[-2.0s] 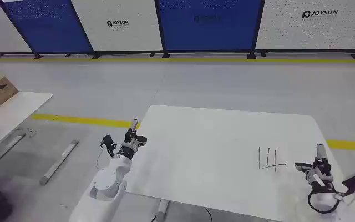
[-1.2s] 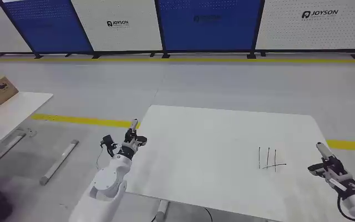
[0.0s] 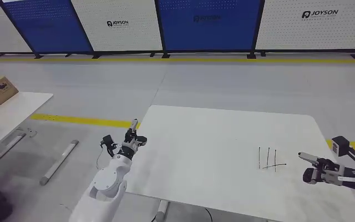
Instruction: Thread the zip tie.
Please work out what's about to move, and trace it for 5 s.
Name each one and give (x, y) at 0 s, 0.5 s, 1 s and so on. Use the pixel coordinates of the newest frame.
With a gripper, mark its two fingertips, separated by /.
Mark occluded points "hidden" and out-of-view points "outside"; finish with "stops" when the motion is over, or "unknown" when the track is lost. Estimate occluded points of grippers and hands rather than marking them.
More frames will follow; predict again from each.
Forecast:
robot's right gripper: (300, 154)/(303, 176) (299, 142)/(302, 169) (291, 146)/(300, 173) (280, 160)/(298, 172) (279, 162)/(298, 174) (279, 160)/(292, 170) (277, 159)/(289, 170) (277, 157)/(288, 170) (278, 160)/(284, 168) (280, 162)/(284, 166) (282, 164)/(283, 164)

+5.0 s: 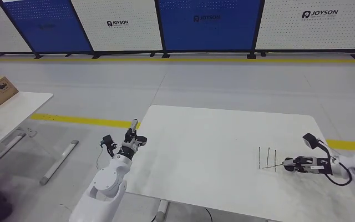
black zip tie: (275, 165) (276, 161) (271, 151) (264, 144) (250, 143) (247, 143) (235, 142) (228, 139) (227, 135) (226, 136) (224, 136)
robot's left gripper: (143, 136)/(136, 118) (143, 136)/(136, 118) (143, 136)/(136, 118) (143, 136)/(136, 118) (145, 135)/(138, 116) (176, 151)/(178, 132) (181, 153)/(186, 136) (195, 158)/(201, 143) (195, 158)/(201, 143) (195, 158)/(201, 143) (196, 155)/(199, 139)
robot's right gripper: (282, 164)/(283, 164) (283, 159)/(283, 159) (289, 154)/(289, 155) (267, 141)/(267, 141) (257, 141)/(257, 141) (257, 141)/(257, 141) (249, 139)/(249, 140) (234, 141)/(234, 141) (238, 132)/(238, 132) (232, 137)/(232, 137) (232, 137)/(232, 137)

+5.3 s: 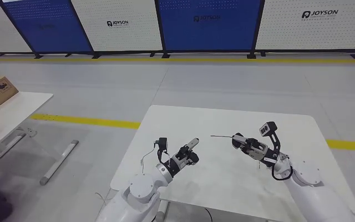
black zip tie: (224, 137) (224, 137) (224, 137) (218, 139) (214, 141) (212, 142) (211, 144) stops
robot's left gripper: (196, 154)/(198, 138) (196, 154)/(198, 138) (196, 154)/(198, 138) (196, 154)/(198, 138) (206, 154)/(205, 134) (213, 154)/(211, 132) (215, 151)/(212, 128) (212, 145)/(211, 126) (212, 147)/(212, 128) (215, 140)/(215, 138) (215, 140)/(215, 140)
robot's right gripper: (232, 137)/(232, 137) (232, 137)/(232, 137) (232, 137)/(232, 137) (232, 137)/(232, 137) (222, 141)/(222, 141) (220, 143)/(220, 143) stops

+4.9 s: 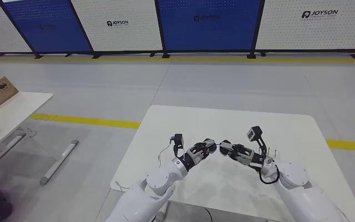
black zip tie: (211, 145) (211, 145) (211, 145) (210, 144) (208, 144) (203, 144) (199, 146) (192, 148) (183, 145) (187, 149) (192, 149)
robot's left gripper: (215, 139)/(215, 139) (215, 147)/(215, 136) (214, 149)/(214, 136) (215, 142)/(215, 142) (215, 142)/(215, 142) (207, 142)/(207, 142) (203, 145)/(203, 145) (198, 147)/(198, 147) (186, 142)/(185, 142) (194, 147)/(194, 147) (195, 147)/(195, 147)
robot's right gripper: (219, 144)/(219, 144) (219, 144)/(219, 144) (219, 144)/(219, 144) (219, 144)/(219, 144) (221, 142)/(219, 147) (245, 138)/(235, 154) stops

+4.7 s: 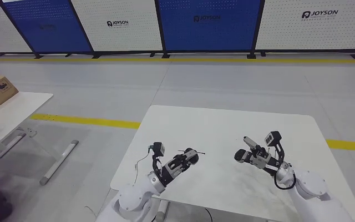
black zip tie: (191, 152) (193, 147) (192, 147) (197, 147) (203, 152) stops
robot's left gripper: (197, 149)/(197, 149) (197, 145)/(197, 145) (199, 144)/(199, 144) (203, 145)/(203, 145) (210, 152)/(210, 152) stops
robot's right gripper: (245, 138)/(235, 154) (245, 138)/(235, 154) (245, 138)/(235, 154) (245, 138)/(235, 154) (245, 138)/(235, 154) (245, 139)/(246, 151) (256, 139)/(264, 148) (263, 131)/(283, 141) (262, 136)/(285, 144) (246, 141)/(269, 148) (244, 140)/(267, 147)

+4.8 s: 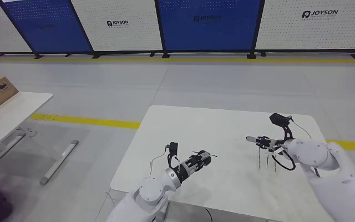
robot's right gripper: (246, 138)/(270, 147) (255, 146)/(275, 152) (261, 149)/(282, 154) (255, 147)/(279, 157) (252, 149)/(280, 156) (251, 151)/(279, 157) (259, 153)/(279, 157) (261, 153)/(279, 159) (262, 156)/(278, 160) (263, 157)/(273, 160) (261, 157)/(272, 160)

